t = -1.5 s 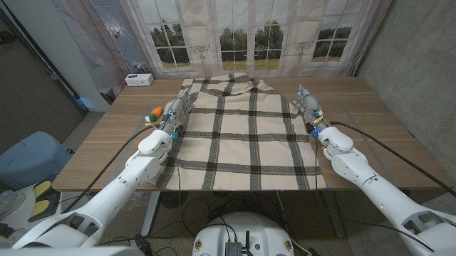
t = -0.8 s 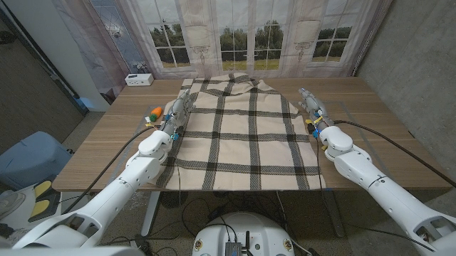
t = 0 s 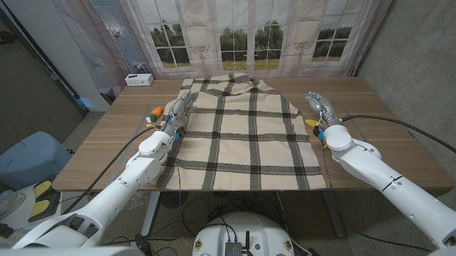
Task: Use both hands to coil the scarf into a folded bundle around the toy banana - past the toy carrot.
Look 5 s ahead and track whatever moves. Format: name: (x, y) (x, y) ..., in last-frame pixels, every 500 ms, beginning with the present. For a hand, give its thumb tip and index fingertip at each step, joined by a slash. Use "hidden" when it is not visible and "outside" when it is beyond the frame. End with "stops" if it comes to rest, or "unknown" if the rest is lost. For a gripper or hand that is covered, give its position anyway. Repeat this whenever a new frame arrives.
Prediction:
yellow toy banana: (319, 132) (319, 132) (319, 132) (319, 132) (319, 131) (320, 131) (320, 130) (318, 121) (306, 110) (291, 103) (276, 100)
right robot hand: (309, 107)/(306, 95) (310, 113)/(307, 102) (311, 119)/(308, 109) (313, 125)/(309, 116) (313, 128)/(311, 122) (314, 130)/(314, 123) (314, 132)/(317, 124) (311, 125)/(314, 114) (301, 115)/(302, 103) (288, 109)/(287, 96) (274, 105)/(271, 92)

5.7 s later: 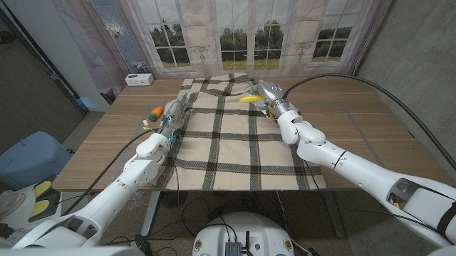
yellow toy banana: (256, 101) (249, 106) (247, 109) (245, 112) (243, 119) stops
left robot hand: (192, 108)/(186, 93) (192, 108)/(185, 93) (192, 108)/(186, 93) (192, 108)/(186, 92) (192, 108)/(187, 91) (196, 103)/(192, 92) (199, 97)/(197, 93) (209, 105)/(199, 98) (214, 118)/(200, 108) (214, 131)/(198, 117) (213, 143)/(196, 126)
right robot hand: (255, 105)/(251, 92) (247, 108)/(242, 97) (243, 111)/(240, 101) (239, 115)/(238, 104) (239, 116)/(237, 106) (243, 116)/(241, 107) (249, 116)/(247, 107) (259, 121)/(259, 112) (272, 131)/(272, 120) (281, 140)/(281, 128) (291, 149)/(289, 135)

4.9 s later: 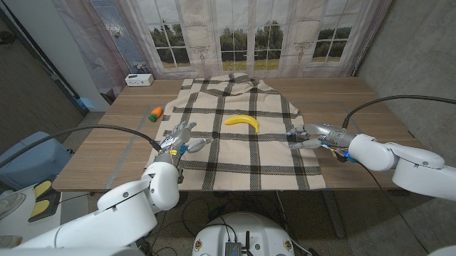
beige plaid scarf: (235, 137) (235, 137) (235, 137) (234, 137) (231, 137) (229, 136) (226, 136) (224, 134) (222, 131) (219, 130) (218, 128)
left robot hand: (212, 140)/(195, 124) (222, 158)/(204, 142) (242, 167)/(226, 150) (239, 167)/(222, 148) (218, 166)/(199, 145) (200, 166)/(180, 143) (190, 165)/(174, 145) (179, 164)/(165, 146) (169, 165)/(155, 151) (160, 169)/(147, 157) (157, 172)/(146, 162)
right robot hand: (289, 146)/(287, 134) (300, 158)/(296, 141) (312, 170)/(302, 149) (311, 171)/(300, 152) (300, 165)/(292, 151) (292, 158)/(287, 147) (292, 143)/(288, 131) (291, 133)/(288, 120) (290, 122)/(288, 108) (289, 114)/(286, 100) (288, 107)/(286, 92)

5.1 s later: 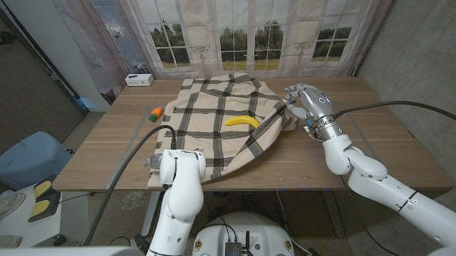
beige plaid scarf: (218, 128) (217, 127) (216, 125) (216, 123) (218, 118) (223, 111) (228, 106) (229, 101) (230, 97) stops
left robot hand: (156, 172)/(145, 163) (154, 174)/(142, 165) (152, 177)/(138, 166) (151, 172)/(140, 159) (148, 148)/(133, 129) (146, 123)/(130, 101) (146, 95)/(131, 76) (149, 75)/(133, 58) (154, 66)/(138, 47) (159, 60)/(145, 42) (161, 62)/(150, 47)
right robot hand: (288, 105)/(286, 90) (287, 102)/(284, 87) (287, 102)/(284, 86) (288, 101)/(285, 86) (293, 97)/(291, 82) (303, 93)/(303, 77) (308, 87)/(310, 70) (308, 80)/(311, 64) (305, 76)/(308, 60) (300, 73)/(303, 57) (292, 72)/(296, 58)

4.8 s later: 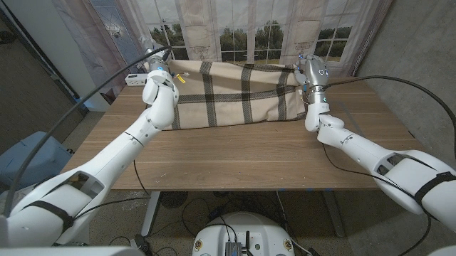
beige plaid scarf: (230, 95) (227, 97) (225, 100) stops
left robot hand: (160, 60)/(148, 43) (163, 65)/(154, 52) (162, 73)/(152, 61) (163, 78)/(151, 64) (163, 82)/(149, 68) (166, 87)/(151, 72) (174, 92)/(160, 78) (181, 97)/(170, 84) (187, 101)/(176, 90) (189, 104)/(178, 93) (192, 107)/(180, 97)
right robot hand: (296, 72)/(300, 56) (286, 72)/(290, 60) (280, 78)/(282, 67) (280, 79)/(282, 68) (281, 80)/(282, 69) (280, 84)/(281, 72) (280, 90)/(281, 78) (279, 96)/(280, 84) (279, 103)/(279, 91) (279, 111)/(278, 99) (280, 118)/(276, 107)

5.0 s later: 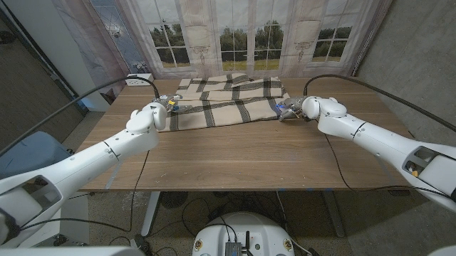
beige plaid scarf: (225, 103) (224, 103) (222, 102) (219, 102) (215, 102) (212, 102) (210, 101) (208, 101) (207, 100) (205, 100) (202, 100)
left robot hand: (192, 107)/(180, 97) (191, 107)/(180, 97) (193, 110)/(182, 100) (200, 115)/(191, 108) (203, 118)/(196, 112) stops
right robot hand: (280, 118)/(276, 107) (280, 112)/(276, 106) (280, 107)/(276, 101) (274, 101)/(270, 95) (266, 90)/(263, 82) (256, 82)/(251, 74) (246, 77)/(240, 69) (235, 73)/(230, 65) (225, 69)/(219, 61) (215, 69)/(209, 61) (205, 69)/(199, 61)

